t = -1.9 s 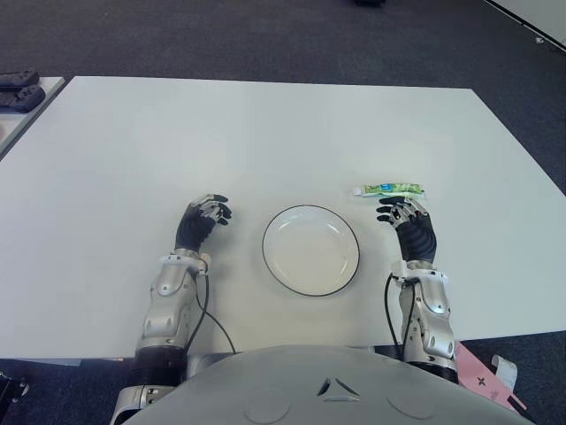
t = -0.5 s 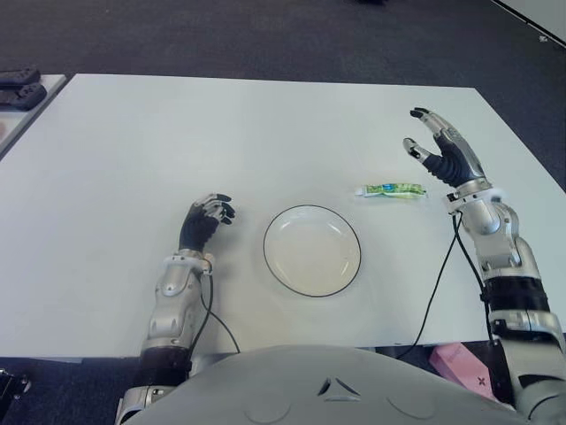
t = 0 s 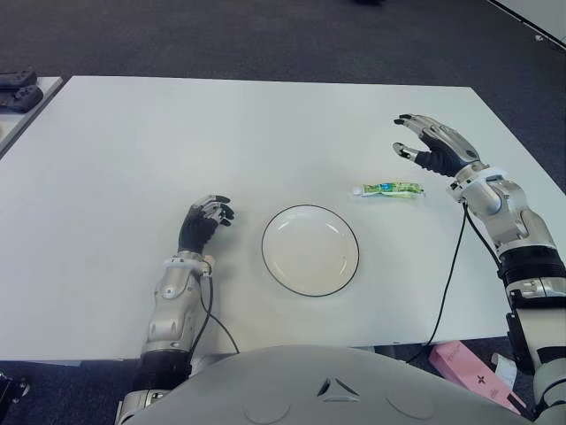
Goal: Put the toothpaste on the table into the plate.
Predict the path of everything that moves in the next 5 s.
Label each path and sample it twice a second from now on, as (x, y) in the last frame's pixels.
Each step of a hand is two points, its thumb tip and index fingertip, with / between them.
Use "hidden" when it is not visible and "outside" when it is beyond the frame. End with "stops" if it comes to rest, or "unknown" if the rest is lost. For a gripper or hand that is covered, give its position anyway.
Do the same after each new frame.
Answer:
left robot hand: (222, 216)/(230, 200) (219, 217)/(228, 202) (219, 219)/(228, 204) (219, 222)/(228, 207) (218, 224)/(227, 209) (216, 226)/(224, 211) (213, 229)/(222, 213) stops
right robot hand: (394, 145)/(394, 121) (382, 160)/(378, 141) (380, 179)/(373, 159) (378, 197)/(368, 177) (376, 207)/(365, 187) (374, 204)/(366, 184) (372, 202)/(367, 182) (372, 198)/(368, 180) (373, 191)/(371, 177) (372, 184)/(374, 175) (372, 185)/(375, 175)

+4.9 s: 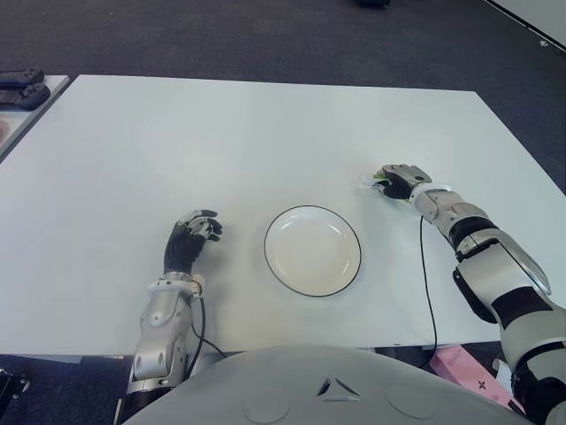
green toothpaste tube: (393, 187) (393, 189) (392, 188) (392, 187) (391, 172) (389, 151) (360, 167) (334, 187) (321, 212) (318, 229) (316, 237)
right robot hand: (372, 184)/(375, 175) (373, 186)/(375, 176) (373, 185)/(375, 175) (372, 183)/(374, 174) (372, 167)/(371, 157) (371, 149)/(369, 135) (342, 166)/(335, 152) (317, 189)/(305, 175) (302, 219)/(287, 207) (297, 238)/(281, 228) (296, 246)/(280, 236)

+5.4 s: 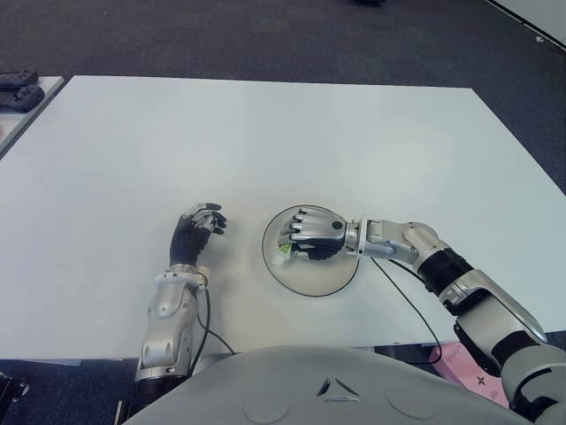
right robot hand: (294, 253)/(279, 243) (294, 254)/(275, 239) (292, 259)/(267, 236) (291, 268)/(267, 233) (295, 267)/(270, 229) (303, 255)/(286, 210) (313, 235)/(311, 185) (329, 214)/(336, 178) (356, 204)/(357, 186) (373, 203)/(366, 192) (375, 203)/(367, 195)

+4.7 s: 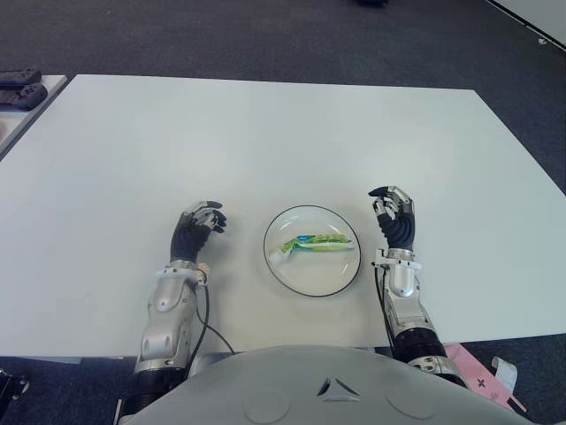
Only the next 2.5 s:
right robot hand: (376, 203)/(368, 194) (374, 204)/(366, 195) (372, 204)/(363, 197) (370, 210)/(359, 202) (369, 215)/(357, 206) (369, 217)/(357, 208)

